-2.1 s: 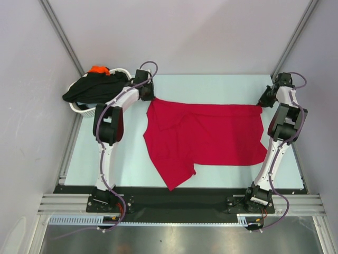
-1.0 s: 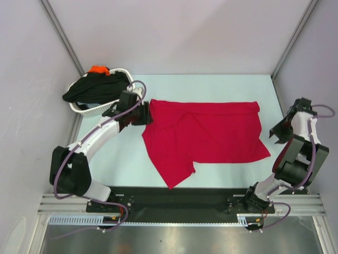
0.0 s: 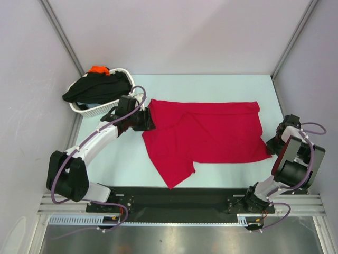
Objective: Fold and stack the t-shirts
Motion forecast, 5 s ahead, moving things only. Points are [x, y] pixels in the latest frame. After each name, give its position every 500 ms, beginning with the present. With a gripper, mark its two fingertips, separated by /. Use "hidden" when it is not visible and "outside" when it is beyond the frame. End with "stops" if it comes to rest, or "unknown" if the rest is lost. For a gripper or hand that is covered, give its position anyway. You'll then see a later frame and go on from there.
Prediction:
robot's left gripper: [148, 128]/[155, 127] [146, 127]/[153, 126] [157, 128]/[163, 127] [160, 126]/[165, 124] [160, 126]/[166, 124] [164, 125]/[165, 124] [162, 112]/[162, 112] [162, 111]/[162, 111] [162, 113]/[162, 113] stops
robot's right gripper: [269, 154]/[269, 154] [275, 162]/[279, 168] [259, 105]/[270, 111] [261, 110]/[267, 114] [260, 110]/[265, 114] [260, 111]/[265, 115] [261, 118]/[264, 120] [263, 116]/[266, 119] [263, 115]/[266, 118] [265, 114]/[268, 117] [262, 115]/[266, 118]

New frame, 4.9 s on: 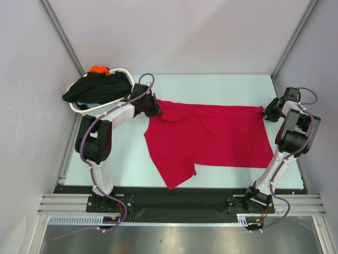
robot's left gripper: [163, 114]/[163, 114] [163, 114]/[163, 114] [162, 110]/[162, 110] [157, 109]/[157, 109] [158, 108]/[158, 108] [157, 116]/[157, 116] [156, 121]/[156, 121] [160, 122]/[160, 122] [161, 126]/[161, 126] [161, 127]/[161, 127] [145, 109]/[158, 106]
robot's right gripper: [262, 115]/[266, 119] [263, 115]/[264, 116] [266, 109]/[266, 109] [263, 115]/[263, 115] [264, 117]/[264, 117] [264, 120]/[264, 120] [264, 124]/[264, 124] [264, 124]/[264, 124] [265, 124]/[265, 124] [265, 124]/[266, 125] [260, 106]/[271, 112]

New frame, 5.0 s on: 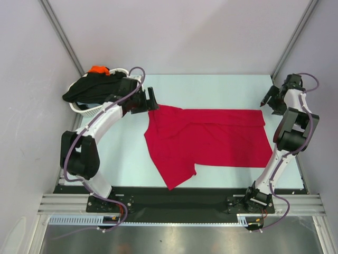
red t-shirt: [202, 141] [202, 141] [202, 141] [202, 141] [201, 141] [201, 137] [201, 135] stops
robot's left gripper: [145, 111]/[158, 108] [150, 105]/[158, 104] [152, 105]/[159, 104] [153, 104]/[153, 104] [153, 104]/[153, 104] [151, 102]/[151, 102] [150, 98]/[151, 98] [142, 101]/[152, 98] [147, 101]/[157, 99] [145, 139]/[154, 139] [141, 159]/[148, 158]
robot's right gripper: [261, 106]/[272, 113] [257, 102]/[268, 107] [259, 102]/[268, 107] [257, 106]/[265, 110] [257, 110]/[262, 112] [260, 110]/[260, 110] [260, 106]/[261, 106] [263, 109]/[275, 115] [267, 105]/[282, 113] [235, 123]/[253, 130] [229, 133]/[246, 139]

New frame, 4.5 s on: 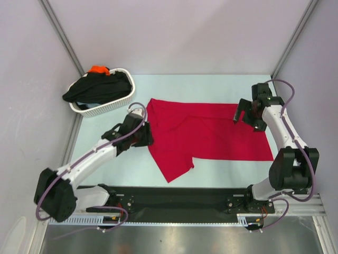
robot's left gripper: [143, 141]/[153, 140] [142, 159]/[148, 158] [151, 168]/[158, 166] [156, 132]/[165, 131] [168, 126]/[177, 127] [171, 125]/[178, 126] [172, 121]/[172, 121] [170, 110]/[170, 110] stops
robot's right gripper: [235, 123]/[253, 130] [229, 134]/[246, 140] [235, 136]/[253, 142] [211, 126]/[221, 132] [195, 120]/[201, 127] [191, 116]/[195, 122] [184, 119]/[187, 123] [180, 122]/[181, 123] [177, 120]/[179, 121] [177, 115]/[179, 118] [177, 114]/[178, 115]

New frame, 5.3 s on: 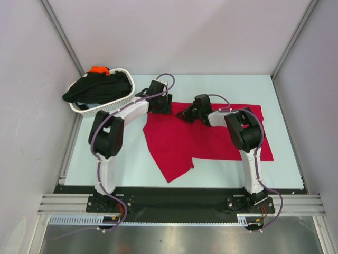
robot's left gripper: [161, 113]/[171, 113] [159, 121]/[163, 120] [162, 123]/[167, 122] [162, 122]/[167, 121] [162, 121]/[166, 120] [163, 120]/[163, 120] [160, 121]/[160, 121] [159, 129]/[159, 129] [149, 127]/[158, 124] [148, 101]/[159, 99] [148, 99]/[159, 98]
robot's right gripper: [177, 116]/[177, 116] [179, 116]/[179, 116] [179, 116]/[179, 116] [179, 116]/[179, 116] [179, 117]/[179, 117] [181, 118]/[181, 118] [184, 120]/[184, 120] [186, 126]/[186, 126] [193, 125]/[197, 128] [242, 98]/[251, 106] [257, 101]/[266, 109]

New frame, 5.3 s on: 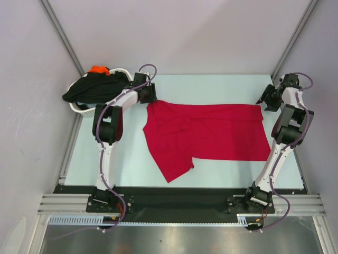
robot's left gripper: [150, 102]/[157, 101] [152, 101]/[154, 101] [152, 101]/[152, 101] [151, 101]/[152, 101] [140, 95]/[149, 93] [151, 140]/[159, 140] [150, 163]/[158, 160] [154, 162]/[161, 159] [158, 161]/[159, 160] [156, 160]/[156, 160] [164, 155]/[164, 155]
robot's right gripper: [257, 104]/[265, 110] [256, 105]/[262, 110] [259, 108]/[259, 108] [261, 106]/[262, 106] [269, 102]/[282, 109] [257, 106]/[271, 115] [219, 124]/[235, 130] [222, 131]/[239, 137] [223, 130]/[239, 137] [248, 142]/[257, 153] [268, 152]/[275, 164]

